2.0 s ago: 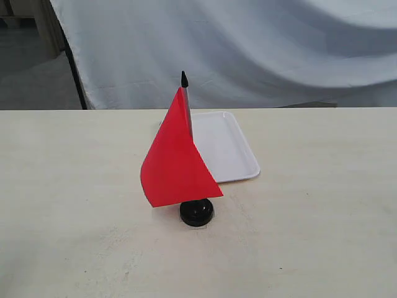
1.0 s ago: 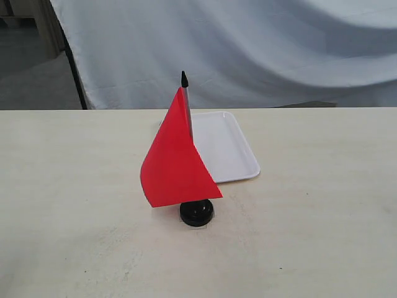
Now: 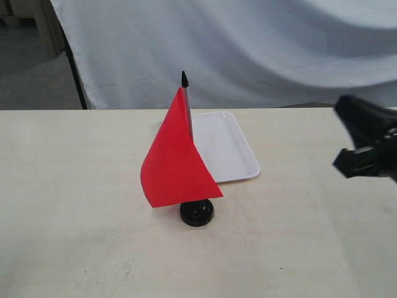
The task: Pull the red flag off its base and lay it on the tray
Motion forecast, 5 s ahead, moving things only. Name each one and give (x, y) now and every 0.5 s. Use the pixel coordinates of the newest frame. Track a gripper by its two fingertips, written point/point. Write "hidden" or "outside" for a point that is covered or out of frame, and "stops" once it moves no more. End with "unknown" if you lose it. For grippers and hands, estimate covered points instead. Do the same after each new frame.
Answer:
red flag on a pole: (179, 159) (179, 159) (179, 159) (178, 159) (182, 155) (204, 133) (227, 111) (240, 108) (229, 130) (221, 144) (219, 147)
robot's right gripper: (336, 103)/(336, 103) (250, 165)/(251, 165) (205, 181)/(235, 150) (175, 178)/(206, 146) (180, 172)/(183, 168) (177, 104)/(179, 102) (223, 80)/(225, 78) (247, 125)/(249, 124) (226, 136)/(227, 135) (219, 149)/(231, 139) (193, 147)/(219, 127)

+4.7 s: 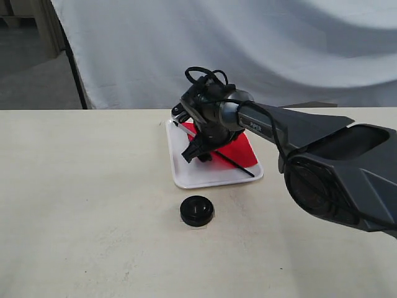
robot's right gripper: (210, 156)/(233, 137) (189, 134)/(216, 115) (198, 134)/(198, 134) (252, 135)/(253, 135) outside outside outside outside outside outside outside

